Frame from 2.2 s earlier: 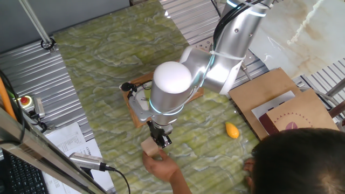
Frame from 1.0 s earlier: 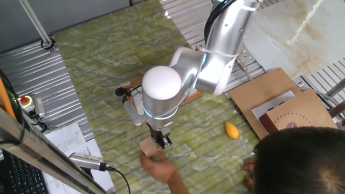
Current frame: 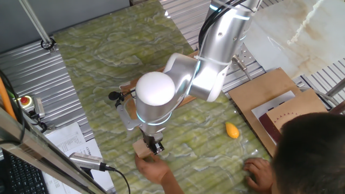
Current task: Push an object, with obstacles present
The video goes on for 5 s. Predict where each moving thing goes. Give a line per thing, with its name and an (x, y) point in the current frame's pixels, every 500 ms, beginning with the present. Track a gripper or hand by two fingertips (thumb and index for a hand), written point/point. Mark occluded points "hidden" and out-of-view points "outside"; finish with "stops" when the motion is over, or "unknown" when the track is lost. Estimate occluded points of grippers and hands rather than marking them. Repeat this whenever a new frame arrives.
small wooden block: (142, 148) (138, 149) (136, 150) (134, 150) (131, 149) (127, 149) (124, 148) (123, 147) (121, 145) (120, 144) (118, 142)
hand on the left: (153, 155)/(136, 154) (148, 156)/(132, 155) (146, 156)/(130, 155) (144, 156)/(128, 155) (142, 156)/(124, 155) (139, 156)/(121, 155) (136, 155)/(119, 154) (134, 154)/(118, 153) (133, 153)/(115, 152) (131, 152)/(114, 150) (129, 151)/(110, 148)
gripper: (152, 147)/(152, 147) (149, 150)/(149, 150) (146, 149)/(146, 149) (144, 149)/(144, 149) (141, 149)/(141, 149) (137, 149)/(137, 149) (135, 148)/(135, 148) stops

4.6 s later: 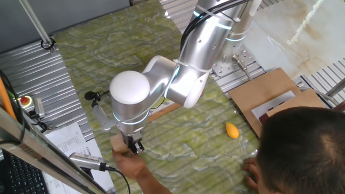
small wooden block: (120, 143) (118, 142) (118, 138) (114, 137) (113, 136) hidden hidden hidden hidden hidden hidden
hand on the left: (131, 152)/(113, 149) (129, 151)/(109, 147) (128, 149)/(107, 143) (125, 148)/(107, 143) (124, 151)/(107, 148) (123, 154)/(109, 152) (121, 155)/(106, 152) (120, 153)/(106, 150) (119, 151)/(105, 144) (120, 149)/(106, 145) (121, 149)/(106, 145)
gripper: (132, 148)/(132, 148) (132, 148)/(132, 148) (133, 148)/(133, 148) (130, 150)/(130, 150) (126, 152)/(126, 152) (125, 153)/(125, 153) (125, 153)/(125, 153) (125, 154)/(125, 154) (125, 153)/(125, 153) (126, 150)/(126, 150) (126, 148)/(126, 148)

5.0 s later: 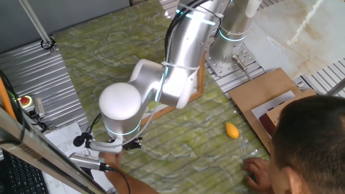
hand on the left: (121, 149)/(106, 145) (123, 149)/(109, 145) (125, 148)/(111, 144) (125, 148)/(113, 143) (126, 148)/(113, 143) (126, 148)/(114, 144) (126, 149)/(114, 144) (126, 149)/(114, 145) (126, 148)/(114, 145) (125, 146)/(113, 143) (124, 144)/(112, 141)
gripper: (126, 148)/(126, 148) (127, 147)/(127, 147) (127, 148)/(127, 148) (127, 147)/(127, 147) (127, 148)/(127, 148) (127, 148)/(127, 148) (126, 146)/(126, 146) (125, 145)/(125, 145) (124, 144)/(124, 144) (122, 140)/(122, 140) (121, 138)/(121, 138)

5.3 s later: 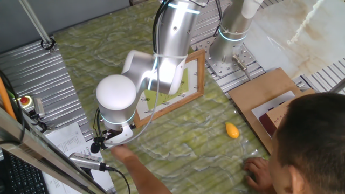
hand on the left: (124, 142)/(112, 140) (123, 140)/(111, 137) (123, 137)/(110, 135) (122, 135)/(109, 134) (122, 134)/(108, 133) (122, 132)/(107, 133) (123, 130)/(105, 134) (123, 127)/(104, 135) (122, 125)/(102, 134) (121, 123)/(101, 134) (119, 121)/(99, 133)
gripper: (120, 137)/(120, 137) (120, 134)/(120, 134) (119, 132)/(119, 132) (118, 129)/(118, 129) (118, 129)/(118, 129) (116, 130)/(116, 130) (114, 130)/(114, 130) (111, 129)/(111, 129) (109, 129)/(109, 129) (109, 127)/(109, 127) (109, 125)/(109, 125)

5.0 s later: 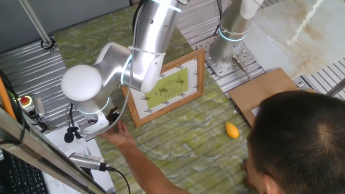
hand on the left: (119, 121)/(99, 133) (119, 121)/(99, 132) (118, 121)/(99, 131) (118, 120)/(100, 130) (120, 119)/(103, 127) (122, 117)/(106, 125) (123, 115)/(108, 121) (124, 114)/(109, 120) (122, 113)/(107, 119) (121, 111)/(105, 117) (121, 112)/(106, 115)
gripper: (109, 125)/(109, 125) (109, 124)/(109, 124) (109, 122)/(109, 122) (110, 121)/(110, 121) (111, 119)/(111, 119) (111, 117)/(111, 117) (113, 114)/(113, 114) stops

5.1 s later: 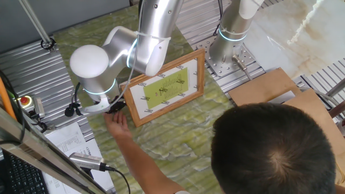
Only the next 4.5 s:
hand on the left: (121, 112)/(106, 114) (123, 123)/(108, 121) (124, 124)/(112, 123) (124, 125)/(112, 123) (123, 125)/(112, 123) (122, 117)/(109, 117) (121, 103)/(105, 107) stops
gripper: (115, 113)/(115, 113) (115, 114)/(115, 114) (115, 111)/(115, 111) (114, 107)/(114, 107) (114, 104)/(114, 104) (115, 103)/(115, 103) (115, 104)/(115, 104) (115, 104)/(115, 104) (115, 104)/(115, 104) (112, 105)/(112, 105)

